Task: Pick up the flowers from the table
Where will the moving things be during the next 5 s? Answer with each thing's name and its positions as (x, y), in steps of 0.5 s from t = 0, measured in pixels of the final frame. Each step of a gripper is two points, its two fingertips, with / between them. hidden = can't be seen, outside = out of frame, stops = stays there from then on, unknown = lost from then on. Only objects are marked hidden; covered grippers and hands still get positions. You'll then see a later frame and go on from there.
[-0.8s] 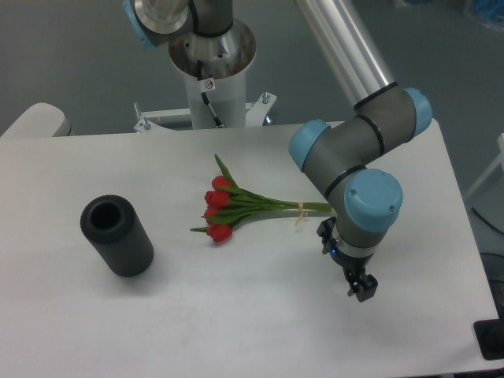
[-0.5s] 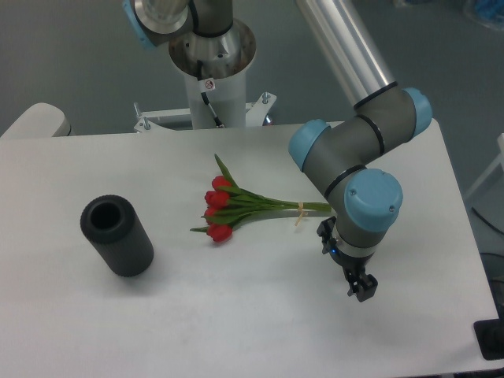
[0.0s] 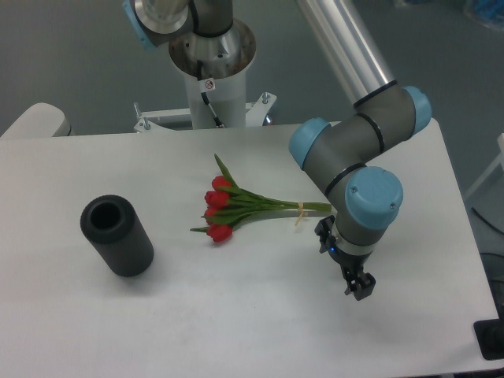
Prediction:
bouquet of red tulips: (256, 206) (256, 206) (256, 206) (256, 206) (256, 208) (257, 212) (261, 216) (274, 227) (291, 246) (307, 268) (317, 281)
gripper: (349, 290)/(326, 252) (334, 272)/(312, 235) (297, 240)/(283, 203) (278, 227)/(267, 192) (266, 225)/(258, 193) (264, 219)/(260, 204) (268, 221)/(265, 209) (281, 225)/(278, 218) (301, 247)/(297, 241) (319, 269)/(315, 263) (327, 283)/(323, 277)

